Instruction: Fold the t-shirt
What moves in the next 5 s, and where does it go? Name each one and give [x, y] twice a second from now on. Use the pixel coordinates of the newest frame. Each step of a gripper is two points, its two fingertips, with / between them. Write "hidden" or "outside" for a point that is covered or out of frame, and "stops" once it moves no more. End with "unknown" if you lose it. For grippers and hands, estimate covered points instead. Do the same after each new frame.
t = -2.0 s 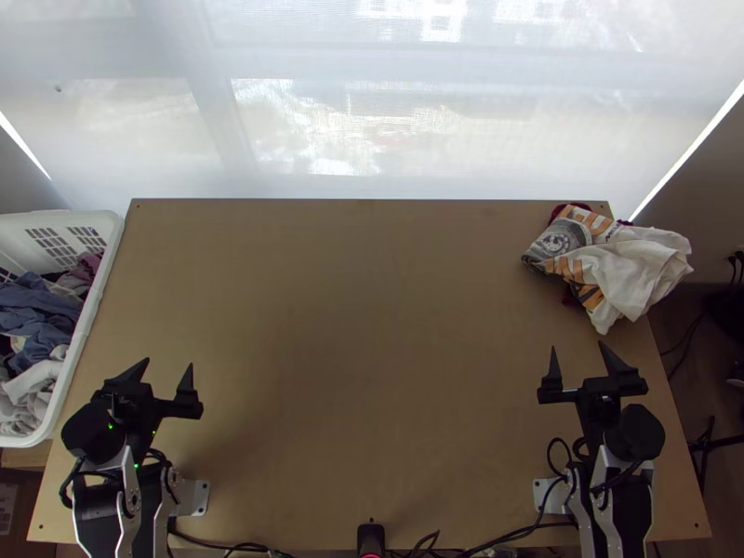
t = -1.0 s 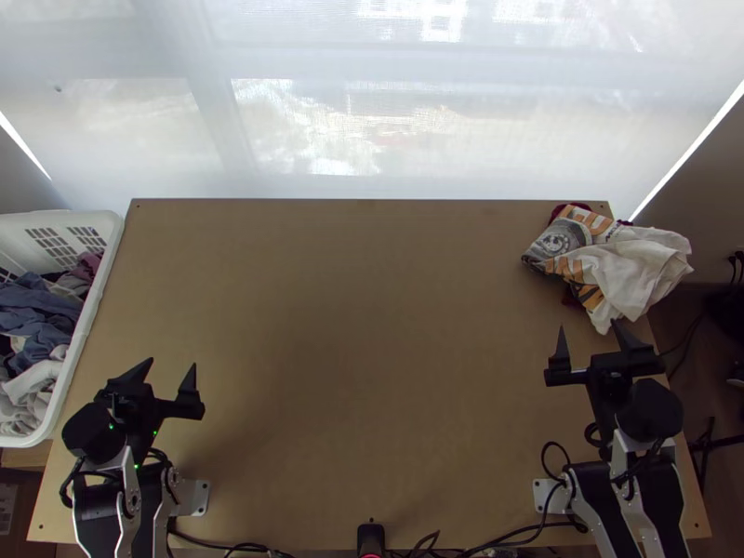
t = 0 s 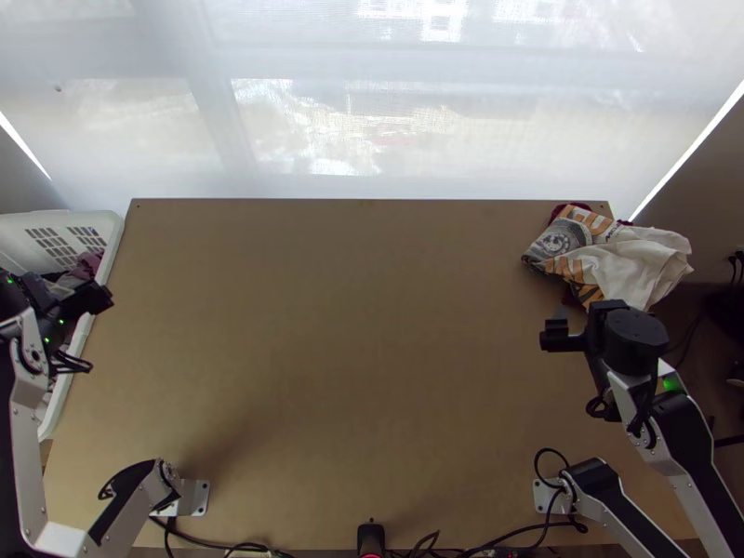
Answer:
blue t-shirt: [33, 316] [33, 316] [33, 316] [33, 316] [33, 315] [40, 307] [114, 279] [298, 312] [338, 346] [353, 360] [353, 360]
robot's left gripper: [59, 314]/[102, 290] [4, 294]/[44, 268] outside/[27, 300] [24, 334]/[51, 315] [36, 325]/[36, 325] [14, 261]/[14, 261] [87, 179]/[87, 179] [293, 266]/[293, 266] [410, 376]/[425, 408] [334, 346]/[356, 389] [264, 363]/[284, 399]
robot's right gripper: [556, 303]/[611, 299] [567, 291]/[626, 286] [559, 300]/[616, 288] [554, 324]/[607, 308] [552, 329]/[604, 312] [545, 336]/[595, 317] [541, 350]/[591, 329] [554, 347]/[606, 325] [594, 345]/[652, 333] [601, 352]/[661, 341] [572, 330]/[627, 310]

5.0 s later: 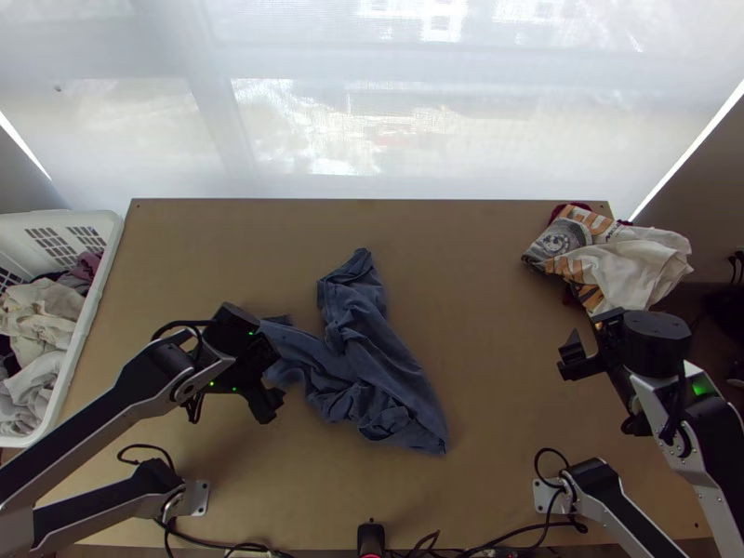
blue t-shirt: [353, 360] [354, 360] [355, 360] [354, 358] [348, 356] [346, 355] [346, 355] [346, 355] [333, 330] [325, 300] [253, 277]
robot's left gripper: [264, 363]/[284, 399] [269, 356]/[288, 384] [277, 375]/[278, 377] [278, 346]/[278, 346] [266, 324]/[266, 324] [260, 326]/[260, 326] [258, 325]/[258, 325] [257, 323]/[257, 323] [240, 306]/[240, 306] [205, 263]/[205, 263] [118, 218]/[118, 218]
robot's right gripper: [572, 330]/[627, 310] [550, 322]/[600, 296] [529, 313]/[575, 282] [487, 321]/[525, 283] [410, 368]/[428, 320] [341, 403]/[349, 353] [324, 419]/[329, 376] [339, 386]/[339, 385] [365, 319]/[365, 319] [389, 247]/[390, 246] [324, 227]/[325, 226]

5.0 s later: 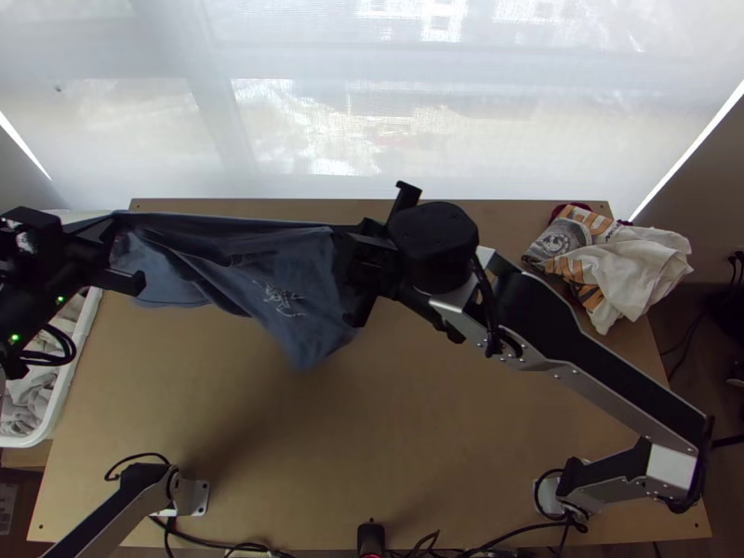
blue t-shirt: [253, 277] [145, 265] [166, 263] [239, 259] [299, 267] [326, 285] [343, 295] stops
robot's left gripper: [118, 218]/[118, 218] outside outside [111, 138]/[111, 138] [303, 124]/[303, 124] [359, 170]/[390, 190] [261, 245]/[294, 266] [237, 339]/[265, 362] [232, 324]/[260, 342] [196, 264]/[228, 278] [195, 264]/[228, 279]
robot's right gripper: [324, 227]/[325, 226] [238, 206]/[238, 205] [249, 207]/[249, 207] [363, 215]/[364, 214] [422, 250]/[422, 250] [424, 291]/[424, 290] [434, 305]/[435, 304] [443, 301]/[443, 301] [451, 303]/[451, 303] [458, 304]/[458, 304] [462, 305]/[463, 305]

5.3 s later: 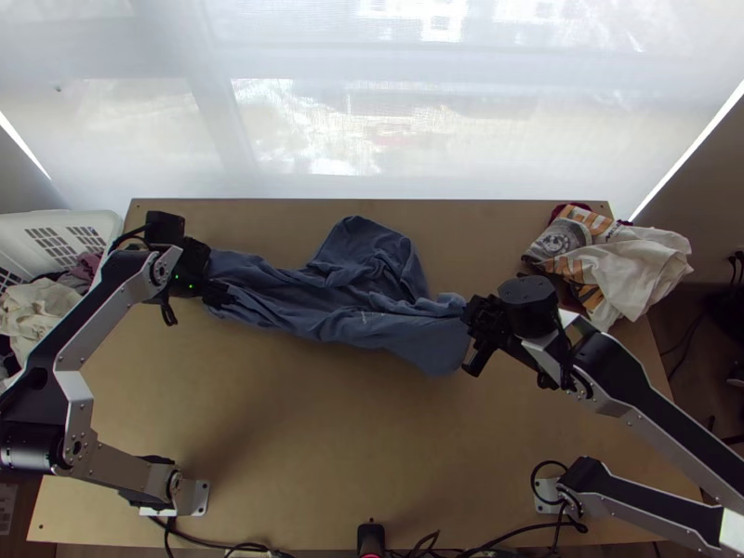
blue t-shirt: [344, 295] [344, 295] [345, 294] [346, 284] [339, 264] [342, 214] [376, 250] [380, 272] [376, 286] [372, 297] [372, 297]
robot's left gripper: [193, 283]/[222, 295] [201, 302]/[221, 311] [213, 301]/[213, 301] [186, 251]/[186, 251] [152, 201]/[152, 201] [148, 118]/[148, 118] [201, 176]/[201, 176] [213, 318]/[213, 318] [218, 268]/[218, 268] [238, 235]/[257, 240] [230, 284]/[261, 293]
robot's right gripper: [462, 306]/[462, 306] [462, 306]/[462, 306] [464, 305]/[464, 305] [471, 276]/[471, 275] [503, 229]/[503, 228] [541, 144]/[541, 144] [547, 191]/[548, 191] [536, 280]/[537, 280] [510, 285]/[510, 285] [515, 262]/[517, 260] [506, 272]/[547, 246]

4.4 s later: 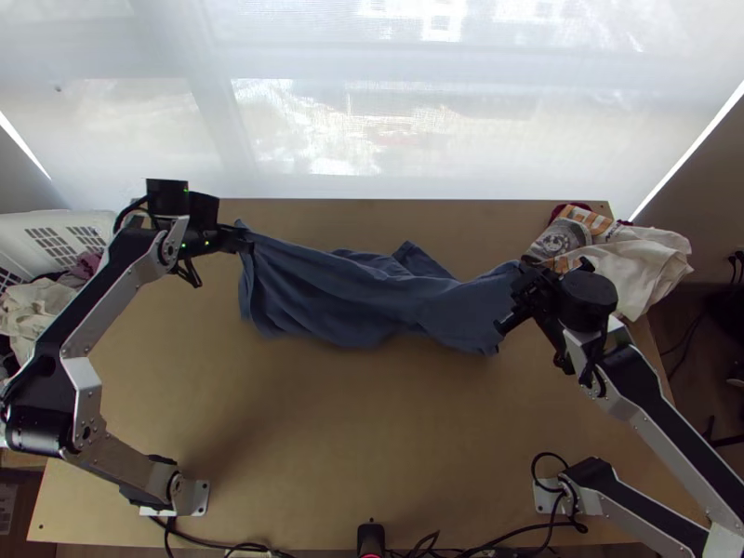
blue t-shirt: [372, 296] [372, 297] [372, 297] [372, 298] [372, 298] [372, 297] [372, 296] [372, 296] [376, 302] [383, 312] [390, 322]
robot's left gripper: [236, 232]/[244, 234] [232, 272]/[262, 281] [245, 302]/[271, 311] [262, 308]/[264, 309] [260, 301]/[260, 301] [249, 298]/[249, 298] [241, 300]/[241, 300] [237, 296]/[237, 296] [224, 302]/[224, 302] [246, 357]/[246, 357] [251, 360]/[275, 375]
robot's right gripper: [514, 263]/[514, 262] [506, 271]/[543, 247] [501, 277]/[544, 250] [496, 296]/[538, 266] [465, 336]/[494, 301] [430, 350]/[449, 313] [427, 332]/[431, 323] [452, 295]/[452, 295] [491, 249]/[491, 249] [514, 256]/[514, 256] [528, 361]/[528, 361]

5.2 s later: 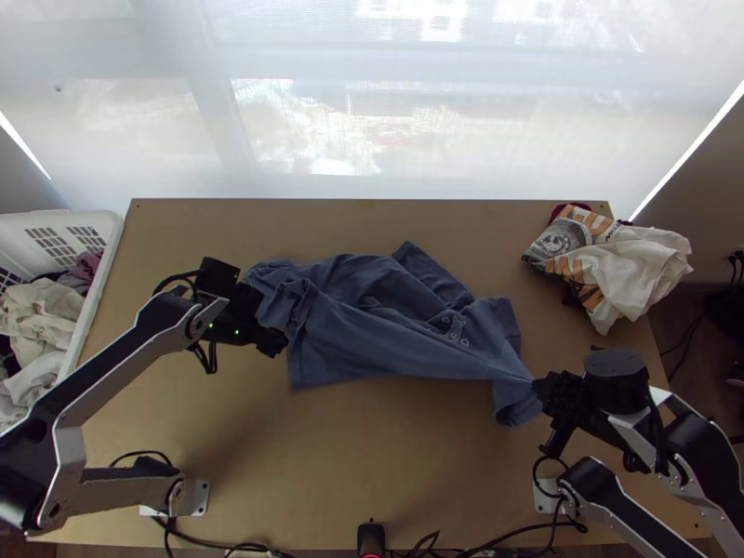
blue t-shirt: [393, 327] [393, 328] [392, 323] [391, 314] [390, 304] [369, 258] [343, 203] [366, 253] [360, 349] [365, 339] [355, 332]
robot's left gripper: [262, 336]/[287, 349] [288, 325]/[312, 338] [289, 350]/[310, 365] [300, 352]/[300, 352] [249, 282]/[249, 282] [183, 192]/[183, 192] [75, 122]/[75, 122] outside [134, 258]/[134, 258] [216, 256]/[216, 256] [225, 236]/[225, 236]
robot's right gripper: [531, 382]/[531, 382] [535, 395]/[535, 395] [532, 389]/[532, 389] [530, 383]/[530, 383] [529, 321]/[529, 321] [549, 218]/[549, 218] [625, 124]/[625, 124] outside [615, 236]/[615, 236] [496, 218]/[496, 218] [456, 197]/[456, 197]

